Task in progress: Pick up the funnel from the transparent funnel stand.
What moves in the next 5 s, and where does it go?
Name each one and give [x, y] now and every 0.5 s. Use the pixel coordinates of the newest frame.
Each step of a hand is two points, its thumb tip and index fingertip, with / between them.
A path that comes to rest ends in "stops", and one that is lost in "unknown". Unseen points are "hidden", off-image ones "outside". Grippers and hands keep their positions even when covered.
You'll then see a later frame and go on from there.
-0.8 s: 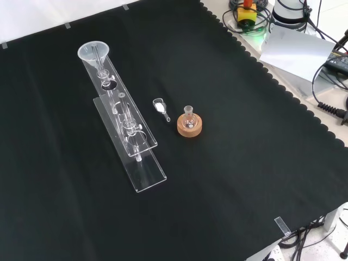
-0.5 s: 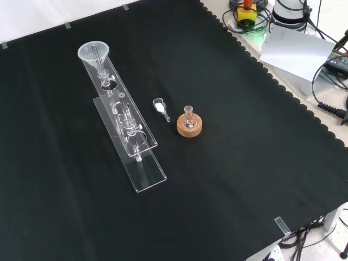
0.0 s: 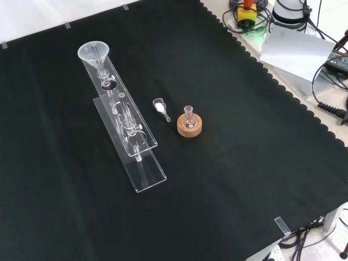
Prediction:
five-fingered robot hand: outside outside outside outside outside outside outside [121, 42]/[76, 45] [119, 44]/[73, 47] [117, 49]/[70, 52] [117, 53]/[70, 57]

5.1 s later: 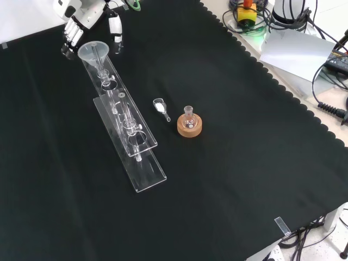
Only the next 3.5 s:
translucent plastic funnel: [94, 55] [94, 55] [94, 55] [94, 55] [95, 54] [98, 51] [98, 35] [98, 22]
five-fingered robot hand: [117, 53]/[71, 58] [117, 54]/[71, 59] [117, 54]/[71, 60] [117, 56]/[72, 62] [118, 57]/[75, 64] [120, 54]/[77, 60] [119, 39]/[76, 43] [119, 27]/[75, 28]

